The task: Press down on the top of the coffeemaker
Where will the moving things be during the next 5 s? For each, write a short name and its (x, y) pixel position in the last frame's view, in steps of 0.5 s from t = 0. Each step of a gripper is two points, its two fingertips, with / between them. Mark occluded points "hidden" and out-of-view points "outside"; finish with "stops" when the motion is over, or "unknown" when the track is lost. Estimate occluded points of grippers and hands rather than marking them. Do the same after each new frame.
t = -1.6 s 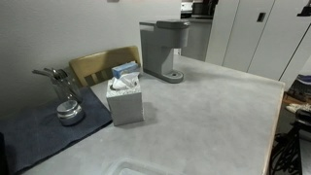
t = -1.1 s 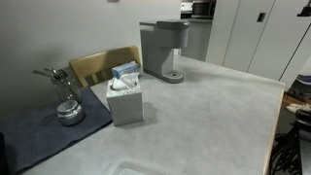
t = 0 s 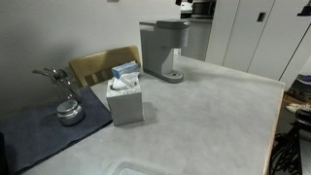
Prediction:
black robot gripper: (178, 5)/(190, 2) (176, 9)/(182, 8) (176, 13)/(180, 13) (176, 18)/(179, 18) (177, 20)/(179, 20) (177, 20)/(180, 20) (177, 20)/(179, 20) (173, 14)/(175, 14) outside outside outside

